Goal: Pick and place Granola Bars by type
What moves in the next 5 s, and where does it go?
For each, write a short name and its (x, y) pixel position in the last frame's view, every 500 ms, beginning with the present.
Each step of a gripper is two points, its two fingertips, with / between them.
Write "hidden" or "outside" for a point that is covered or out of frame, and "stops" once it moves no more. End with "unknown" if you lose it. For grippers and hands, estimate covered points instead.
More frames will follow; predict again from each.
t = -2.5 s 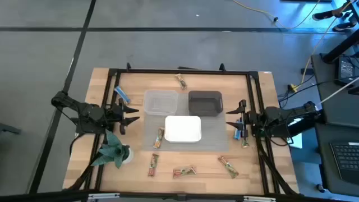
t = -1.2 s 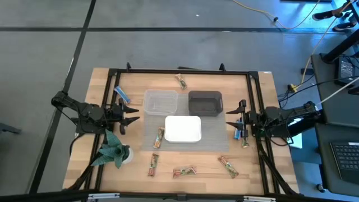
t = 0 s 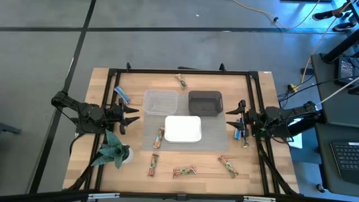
robot's left gripper: (139, 111)/(140, 117) (139, 111)/(140, 117) (139, 109)/(140, 115) (139, 109)/(140, 115) (138, 105)/(139, 110) stops
robot's right gripper: (226, 122)/(226, 113) (232, 95)/(236, 90) (228, 86)/(234, 81) (219, 99)/(225, 96) (230, 121)/(238, 120) (235, 129)/(243, 130) (233, 131)/(240, 133) (233, 132)/(239, 133) (234, 132)/(238, 132) (237, 130)/(241, 130) (231, 130)/(234, 130)

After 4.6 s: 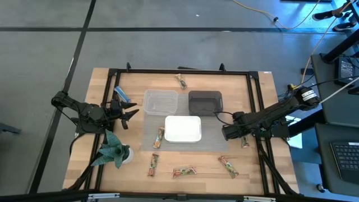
blue granola bar: hidden hidden (212, 94) (202, 94) hidden hidden hidden (203, 107) stops
robot's right gripper: (237, 131)/(240, 130) (228, 126)/(232, 125) (214, 98)/(217, 96) (207, 102)/(208, 99) (207, 108)/(207, 105) (206, 108)/(207, 103) (221, 105)/(227, 101) (228, 125)/(235, 122) (237, 133)/(244, 130) (241, 136)/(249, 134) (242, 136)/(251, 134)

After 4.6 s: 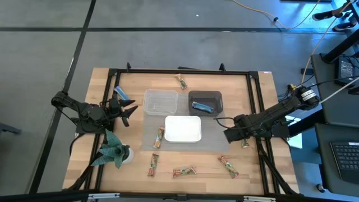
green and brown granola bar: (245, 136) (245, 136) (245, 136) (244, 136) (243, 136) (243, 135) hidden hidden (198, 119) (184, 121) (181, 129)
robot's right gripper: (241, 137)/(249, 135) (242, 134)/(250, 133) (242, 134)/(250, 134) (242, 137)/(250, 137) (240, 137)/(248, 138) (241, 136)/(245, 137) (239, 137)/(242, 137) (218, 137)/(221, 135) (197, 118)/(198, 115) (183, 126)/(184, 122) (185, 131)/(185, 128)

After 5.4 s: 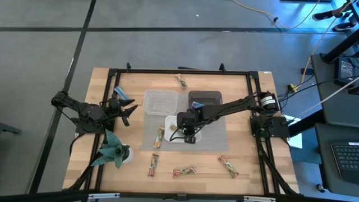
robot's left gripper: (135, 100)/(138, 105) (135, 100)/(138, 105) (135, 99)/(138, 104) (133, 96)/(138, 104) (135, 99)/(139, 107) (135, 99)/(139, 107) (133, 96)/(138, 104) (133, 95)/(137, 103) (133, 96)/(137, 103) (134, 92)/(138, 103) (147, 96)/(150, 109)
robot's right gripper: (184, 133)/(185, 128) (196, 126)/(197, 120) (216, 112)/(218, 107) (215, 113)/(218, 108) (215, 113)/(218, 108) (215, 113)/(218, 108) (215, 112)/(218, 108) (216, 111)/(218, 106) (216, 111)/(218, 106) (216, 108)/(219, 103) (216, 108)/(219, 103)

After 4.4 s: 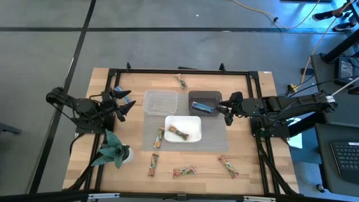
robot's left gripper: (132, 92)/(136, 101) (145, 96)/(148, 108) (157, 106)/(158, 119) (168, 119)/(168, 133) (166, 135)/(168, 148) (158, 151)/(163, 163) (152, 156)/(160, 165) (150, 158)/(159, 166) (152, 160)/(160, 166) (153, 160)/(158, 166) (154, 161)/(157, 165)

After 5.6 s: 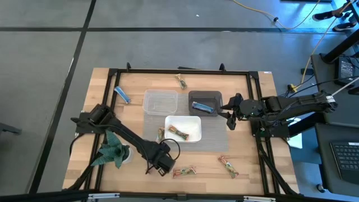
green and red granola bar: (154, 164) (158, 144) (161, 114) (161, 100) (160, 103) stops
robot's left gripper: (156, 159)/(159, 162) (158, 136)/(161, 139) (160, 101)/(162, 104) (164, 96)/(165, 99) (162, 101)/(163, 104) (162, 101)/(162, 105) (161, 100)/(162, 105) (156, 84)/(157, 90) (150, 80)/(152, 86) (142, 77)/(145, 88) (137, 78)/(140, 88)
robot's right gripper: (218, 114)/(220, 108) (218, 114)/(220, 108) (218, 114)/(220, 108) (217, 113)/(220, 108) (217, 113)/(220, 108) (216, 112)/(218, 107) (216, 112)/(218, 107) (213, 109)/(215, 103) stops

